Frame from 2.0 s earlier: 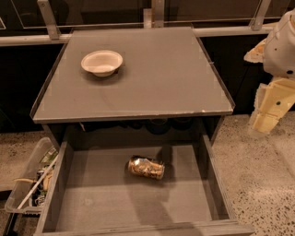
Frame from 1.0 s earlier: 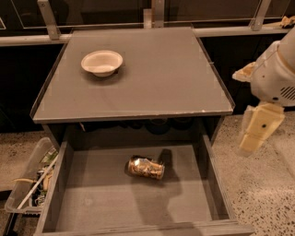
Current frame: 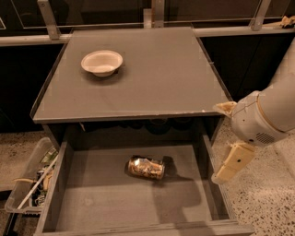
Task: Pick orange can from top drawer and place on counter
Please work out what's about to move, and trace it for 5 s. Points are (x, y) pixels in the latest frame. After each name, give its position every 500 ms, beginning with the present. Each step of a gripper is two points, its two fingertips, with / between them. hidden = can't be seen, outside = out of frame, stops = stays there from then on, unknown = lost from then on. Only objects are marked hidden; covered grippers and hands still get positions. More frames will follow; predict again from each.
robot gripper: (213, 108)/(216, 181) (203, 111)/(203, 181) (195, 113)/(194, 181) (190, 116)/(187, 182) (184, 120)/(180, 181) (181, 122)/(176, 180) (178, 125)/(171, 181) (169, 133)/(164, 187) (161, 139)/(157, 192) (153, 145)/(149, 197) (149, 151)/(145, 194)

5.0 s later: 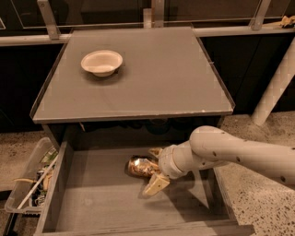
orange can: (146, 167) (143, 170) (144, 168) (147, 163) (152, 153) (158, 142) (162, 125) (160, 105) (159, 93) (158, 86) (158, 79)
robot gripper: (149, 151)/(145, 194) (145, 159)/(142, 184) (146, 156)/(143, 179) (149, 151)/(146, 174) (154, 140)/(153, 164) (160, 129)/(160, 155) (163, 112)/(164, 137) (160, 91)/(163, 116) (160, 80)/(162, 104) (160, 74)/(161, 96) (161, 67)/(159, 88)

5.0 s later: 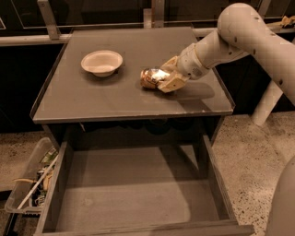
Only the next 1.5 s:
orange can: (158, 79) (158, 82) (158, 84) (159, 86)
robot gripper: (161, 67)/(159, 88) (161, 67)/(162, 95) (162, 67)/(165, 102) (162, 67)/(167, 106)

